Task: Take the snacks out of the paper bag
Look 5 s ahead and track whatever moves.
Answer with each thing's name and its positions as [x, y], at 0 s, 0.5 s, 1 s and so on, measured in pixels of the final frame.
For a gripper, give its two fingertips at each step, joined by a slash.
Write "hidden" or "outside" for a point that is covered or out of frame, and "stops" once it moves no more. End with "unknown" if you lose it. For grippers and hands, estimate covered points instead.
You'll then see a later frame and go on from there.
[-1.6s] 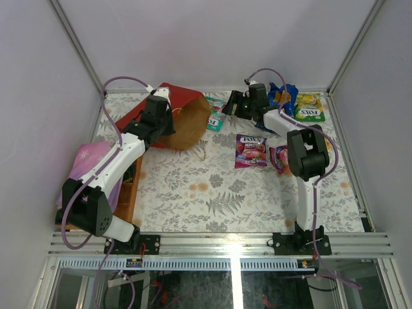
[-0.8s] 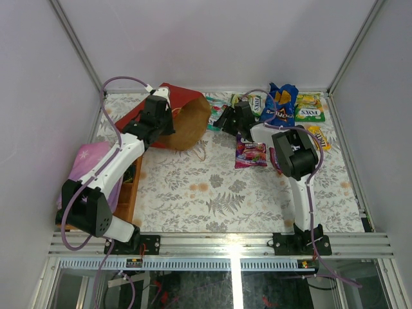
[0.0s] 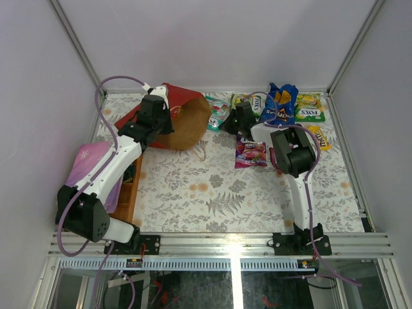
robot's left gripper: [170, 124]/[171, 124] [171, 124]/[171, 124] [171, 124]/[171, 124] [177, 116]/[177, 116] [174, 116]/[181, 116] [160, 118]/[184, 118] [180, 112]/[185, 112] [180, 113]/[180, 113] [179, 117]/[179, 117] [177, 119]/[177, 119] [176, 119]/[176, 119]
robot's right gripper: [220, 127]/[220, 127] [225, 120]/[230, 121] [224, 107]/[235, 110] [181, 122]/[189, 125] [169, 127]/[179, 136] [159, 133]/[171, 143] [160, 135]/[171, 145] [163, 133]/[173, 143] [171, 139]/[172, 141] [174, 141]/[174, 141] [169, 124]/[178, 132]

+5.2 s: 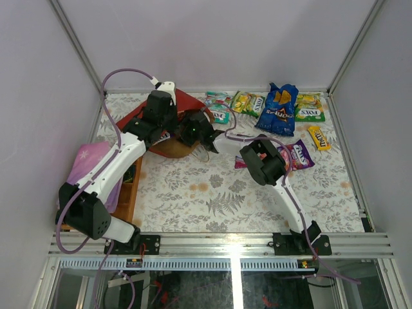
purple Fox's candy packet: [159, 131] [158, 131] [159, 133] [164, 139] [177, 156] [181, 158] [178, 155] [177, 155] [178, 155] [181, 159] [202, 160]
orange Fox's candy packet: hidden hidden hidden [180, 127] [185, 140] stops
robot's right gripper: [169, 131]/[178, 139] [164, 129]/[172, 138] [166, 136]/[166, 136] [178, 140]/[178, 140] [189, 151]/[189, 151] [194, 151]/[195, 151] [186, 156]/[195, 157] [192, 161]/[192, 161] [190, 160]/[195, 161] [189, 161]/[189, 161] [200, 157]/[200, 157]

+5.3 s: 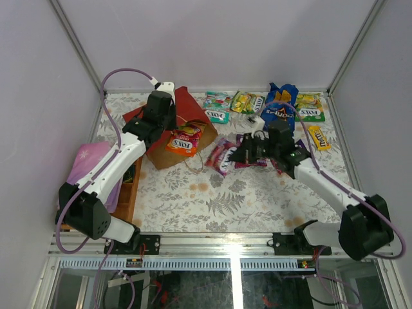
purple Fox's candy packet: [222, 156] [242, 147] [231, 141] [213, 147] stops
orange Fox's candy packet: [186, 138] [186, 138] [185, 138] [183, 137] [182, 136] [182, 136] [181, 136] [180, 136] [178, 139] [186, 147] [217, 149]
robot's left gripper: [174, 120]/[174, 120] [174, 119]/[174, 119] [173, 117]/[173, 117] [172, 117]/[172, 117] [170, 117]/[170, 117] [170, 117]/[170, 117] [170, 117]/[170, 117] [170, 117]/[170, 117] [170, 117]/[170, 117] [167, 117]/[170, 117] [154, 116]/[179, 116]
robot's right gripper: [228, 158]/[228, 158] [243, 146]/[243, 146] [237, 145]/[237, 145] [212, 156]/[216, 157] [214, 143]/[229, 145] [200, 141]/[215, 140] [181, 143]/[194, 144] [182, 145]/[193, 148] [183, 148]/[183, 148] [185, 140]/[185, 140] [231, 146]/[231, 146]

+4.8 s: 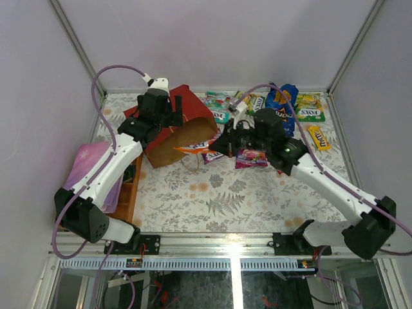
red paper bag: [172, 125] [171, 121] [171, 120] [171, 120] [171, 120] [173, 117] [172, 115] [167, 109] [154, 93] [148, 94] [145, 96]
orange Fox's candy packet: [199, 147] [252, 152] [265, 156] [266, 160] [266, 161] [266, 162] [267, 163] [267, 162] [267, 162] [265, 162] [249, 160]
robot's left gripper: [155, 115]/[178, 115] [166, 137]/[191, 138] [187, 176]/[210, 184] [174, 178]/[196, 175] [174, 173]/[191, 167] [182, 168]/[191, 164] [189, 161]/[190, 161] [180, 149]/[180, 149] [152, 125]/[152, 125] [125, 113]/[125, 113] [111, 107]/[125, 90]
robot's right gripper: [209, 146]/[209, 146] [255, 144]/[255, 144] [268, 148]/[268, 148] [266, 157]/[266, 157] [265, 156]/[265, 156] [264, 157]/[264, 157] [264, 156]/[264, 156] [263, 155]/[263, 155] [263, 154]/[263, 154] [263, 153]/[263, 153] [254, 154]/[254, 154]

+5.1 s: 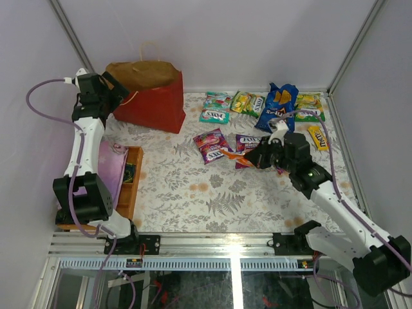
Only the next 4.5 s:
orange Fox's candy packet: [243, 159] [213, 186] [201, 197] [198, 196] [186, 193] [174, 179] [176, 158] stops
robot's left gripper: [110, 106]/[125, 90] [105, 133]/[121, 116] [112, 148]/[128, 131] [120, 149]/[137, 135] [119, 149]/[136, 135] [120, 150]/[137, 137] [123, 151]/[140, 138] [128, 148]/[145, 137] [141, 133]/[159, 125] [134, 131]/[154, 123]
robot's right gripper: [244, 155]/[244, 155] [207, 194]/[208, 193] [215, 203]/[230, 189] [205, 204]/[220, 192] [188, 196]/[201, 183] [167, 182]/[179, 169] [171, 157]/[185, 147] [180, 159]/[194, 150] [220, 145]/[237, 142] [257, 147]/[277, 150]

